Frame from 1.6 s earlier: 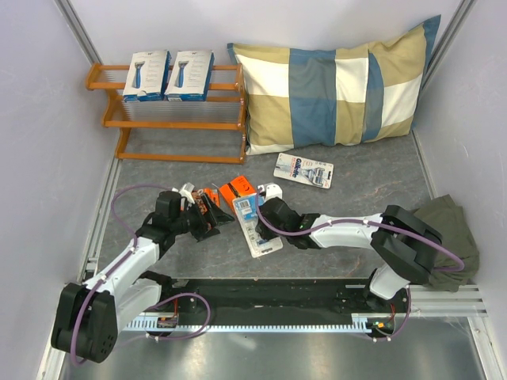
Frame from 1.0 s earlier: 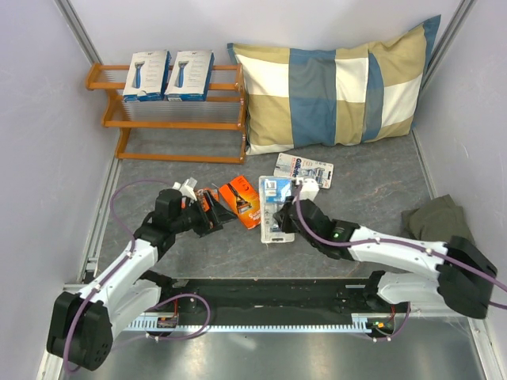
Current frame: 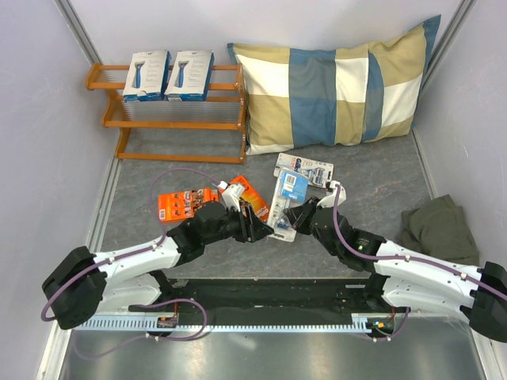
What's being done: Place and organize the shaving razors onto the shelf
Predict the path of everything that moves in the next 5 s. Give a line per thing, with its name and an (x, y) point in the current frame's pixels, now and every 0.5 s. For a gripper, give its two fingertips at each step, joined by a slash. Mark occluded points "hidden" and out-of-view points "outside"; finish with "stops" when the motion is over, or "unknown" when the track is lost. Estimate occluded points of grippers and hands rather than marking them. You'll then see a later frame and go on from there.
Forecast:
clear and blue razor blister pack: (287, 205) (286, 204) (284, 202) (270, 193) (241, 175) (221, 156) (200, 143) (199, 129) (208, 122) (218, 121) (219, 122)
robot's left gripper: (264, 228)/(273, 229) (276, 231)/(280, 232) (277, 228)/(277, 228) (272, 225)/(272, 225) (242, 203)/(243, 203) (223, 182)/(223, 182) (202, 162)/(202, 162) (198, 147)/(198, 147) (208, 144)/(208, 143) (220, 139)/(220, 139) (221, 140)/(220, 134)
robot's right gripper: (286, 210)/(287, 211) (283, 210)/(285, 211) (280, 206)/(289, 209) (276, 205)/(294, 210) (274, 208)/(292, 211) (267, 213)/(286, 214) (264, 215)/(283, 216) stops

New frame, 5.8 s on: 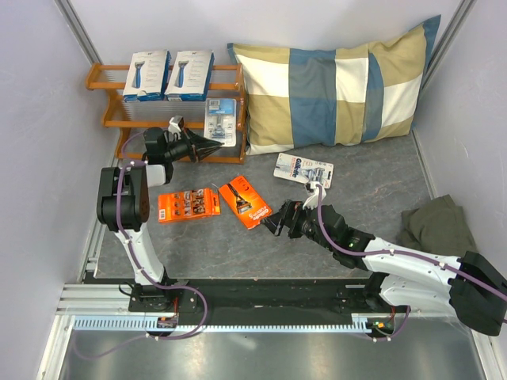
robot's left gripper: (220, 145)/(220, 144) (220, 136)/(220, 135) (221, 131)/(221, 131) (221, 134)/(220, 127) (220, 143)/(220, 130) (219, 151)/(220, 137) (229, 180)/(235, 169) (230, 213)/(244, 208) (224, 228)/(240, 222) (225, 234)/(241, 228) (227, 235)/(242, 230)
robot's right gripper: (262, 220)/(280, 219) (263, 220)/(281, 220) (263, 220)/(281, 219) (262, 220)/(281, 220) (262, 221)/(280, 221) (262, 222)/(280, 222) (265, 221)/(285, 221) (278, 210)/(302, 209) (289, 199)/(314, 194) (290, 187)/(312, 180) (295, 175)/(307, 172)

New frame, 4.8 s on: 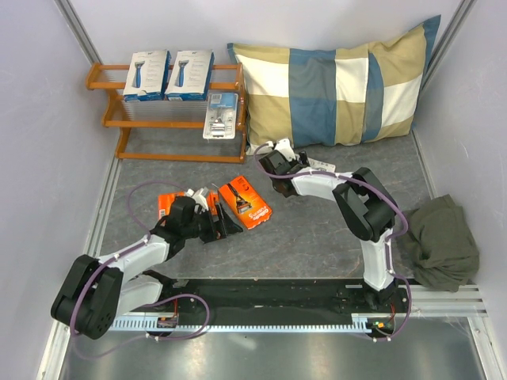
clear and blue razor blister pack: (306, 170) (312, 167) (311, 171) (296, 182) (284, 205) (281, 215) (281, 215) (281, 215) (280, 215) (277, 213) (280, 202)
robot's left gripper: (226, 235)/(241, 229) (227, 236)/(242, 231) (228, 236)/(242, 231) (228, 235)/(242, 231) (227, 236)/(241, 232) (226, 237)/(240, 232) (226, 238)/(240, 233) (226, 239)/(240, 235) (226, 239)/(241, 235) (226, 238)/(240, 234) (222, 223)/(237, 220)
robot's right gripper: (291, 178)/(311, 173) (301, 172)/(307, 170) (303, 173)/(303, 173) (296, 171)/(296, 171) (286, 190)/(286, 190) (294, 197)/(311, 194) (286, 202)/(300, 198) (274, 217)/(286, 213) (278, 214)/(279, 213) (278, 212)/(278, 212) (282, 202)/(282, 202)

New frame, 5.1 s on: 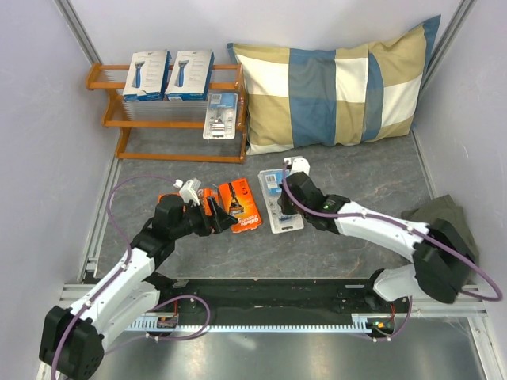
clear and blue razor blister pack: (280, 200) (281, 194) (278, 189) (277, 190) (274, 188) (262, 184) (241, 175) (212, 159) (192, 147) (182, 136) (180, 128)
robot's left gripper: (221, 222)/(237, 219) (227, 221)/(243, 222) (249, 222)/(264, 228) (263, 213)/(276, 218) (272, 214)/(273, 214) (263, 209)/(264, 209) (237, 200)/(238, 200) (215, 184)/(215, 184) (195, 169)/(195, 169) (185, 155)/(185, 154) (181, 145)/(181, 145)
robot's right gripper: (282, 200)/(283, 200) (283, 197)/(283, 197) (280, 191)/(280, 191) (277, 193)/(278, 193) (277, 191)/(278, 194) (273, 183)/(282, 193) (276, 185)/(287, 194) (277, 186)/(288, 196) (281, 186)/(292, 196) (288, 183)/(298, 194) (288, 188)/(298, 198)

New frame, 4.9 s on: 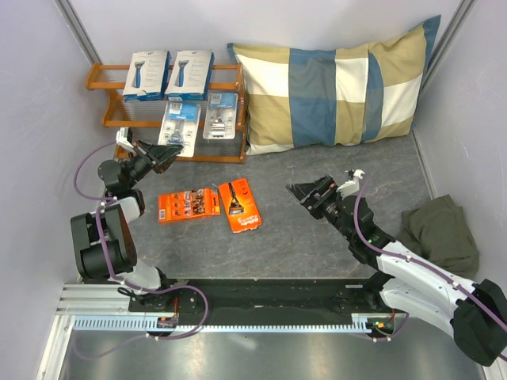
clear and blue razor blister pack: (180, 129) (179, 124) (185, 113) (187, 106) (189, 109) stops
robot's left gripper: (182, 146)/(181, 146) (180, 141)/(180, 140) (187, 127)/(187, 127) (189, 120)/(189, 119) (192, 123)/(192, 122) (193, 134)/(193, 123) (192, 140)/(193, 124) (194, 158)/(196, 144) (197, 187)/(204, 177) (213, 222)/(227, 213) (215, 224)/(230, 214)
robot's right gripper: (288, 186)/(298, 196) (289, 189)/(299, 200) (291, 191)/(301, 201) (294, 190)/(303, 201) (293, 192)/(302, 202) (292, 192)/(302, 202) (292, 193)/(302, 203) (293, 197)/(303, 207) (289, 202)/(300, 213) (280, 216)/(293, 226) (266, 205)/(280, 212)

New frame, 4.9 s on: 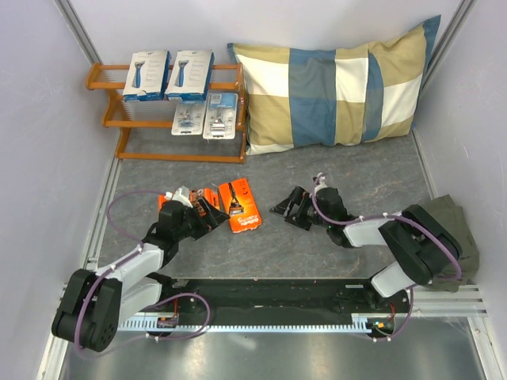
orange Gillette Fusion razor pack: (239, 205) (239, 205) (245, 220) (250, 234) (255, 244) (259, 245) (269, 245) (275, 244) (277, 244) (278, 242) (267, 226)
robot's left gripper: (213, 226)/(228, 216) (223, 215)/(238, 205) (236, 225)/(251, 219) (240, 249)/(252, 245) (245, 251)/(245, 251) (244, 253)/(244, 253) (257, 250)/(257, 250) (262, 249)/(262, 249) (259, 238)/(270, 244) (245, 203)/(258, 202) (227, 203)/(236, 196)
robot's right gripper: (271, 210)/(285, 218) (249, 205)/(262, 209) (244, 234)/(258, 234) (252, 250)/(266, 248) (252, 245)/(266, 245) (267, 226)/(282, 226) (270, 231)/(283, 227) (272, 233)/(275, 230) (272, 233)/(274, 232) (274, 235)/(276, 233) (263, 215)/(265, 215)

